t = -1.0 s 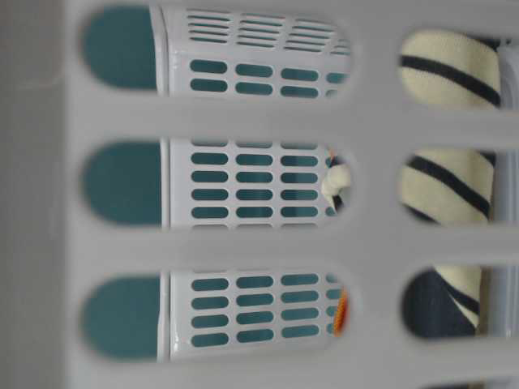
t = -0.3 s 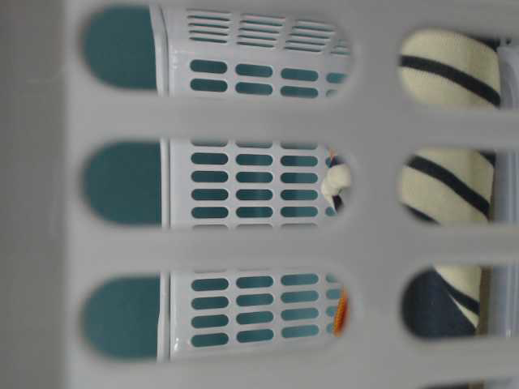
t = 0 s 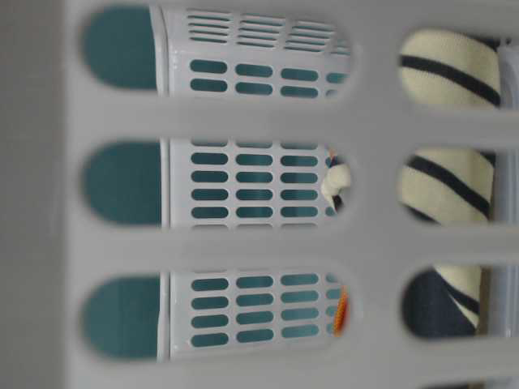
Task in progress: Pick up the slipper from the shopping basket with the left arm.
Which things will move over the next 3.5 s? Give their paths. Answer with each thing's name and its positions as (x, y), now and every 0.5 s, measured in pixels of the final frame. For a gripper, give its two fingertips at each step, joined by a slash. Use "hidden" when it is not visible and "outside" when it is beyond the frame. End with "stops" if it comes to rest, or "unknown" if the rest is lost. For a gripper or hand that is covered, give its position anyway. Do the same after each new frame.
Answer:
cream and navy striped slipper: (423, 186) (423, 186) (423, 186) (436, 186) (442, 186) (329, 196) (31, 231) (24, 231)
black and white gripper: outside (144, 205)/(168, 238) (258, 105)/(282, 149) (388, 105)/(381, 139) (407, 141)/(407, 151) (362, 165)/(362, 174) outside outside

